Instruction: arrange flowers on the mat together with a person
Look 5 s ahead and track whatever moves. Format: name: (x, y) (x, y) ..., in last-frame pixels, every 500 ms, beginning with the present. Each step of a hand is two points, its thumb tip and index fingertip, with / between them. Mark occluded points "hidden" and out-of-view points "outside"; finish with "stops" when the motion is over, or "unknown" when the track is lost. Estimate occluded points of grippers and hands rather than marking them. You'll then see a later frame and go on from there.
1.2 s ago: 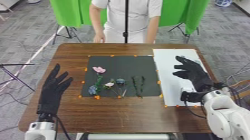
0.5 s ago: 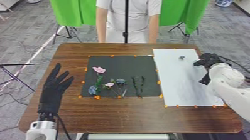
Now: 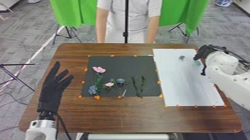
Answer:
light teal round flower: (197, 63) hidden hidden hidden hidden hidden (139, 77) stops
left robot hand: (73, 76)/(68, 70) (73, 74)/(68, 68) (73, 73)/(68, 67) (72, 74)/(67, 68) (71, 75)/(66, 69) (71, 75)/(65, 70) (70, 76)/(65, 70) (70, 77)/(65, 71) (70, 78)/(65, 72) (70, 81)/(64, 75) (72, 82)/(66, 76)
right robot hand: (198, 60)/(194, 59) (197, 65)/(193, 66) (197, 66)/(194, 67) (189, 60)/(185, 60) (173, 61)/(169, 61) (159, 68)/(154, 67) (144, 76)/(139, 74) (146, 66)/(139, 61) (152, 56)/(146, 49) (161, 63)/(163, 56) (164, 73)/(166, 66)

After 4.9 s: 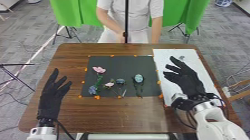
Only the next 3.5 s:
small gray-blue flower: (182, 58) (182, 58) (151, 80) (151, 81) stops
human hand on the left: (126, 41)/(124, 44) (182, 56)/(186, 58) (153, 78)/(151, 81) (130, 63)/(127, 66) (106, 47)/(102, 50) outside outside outside

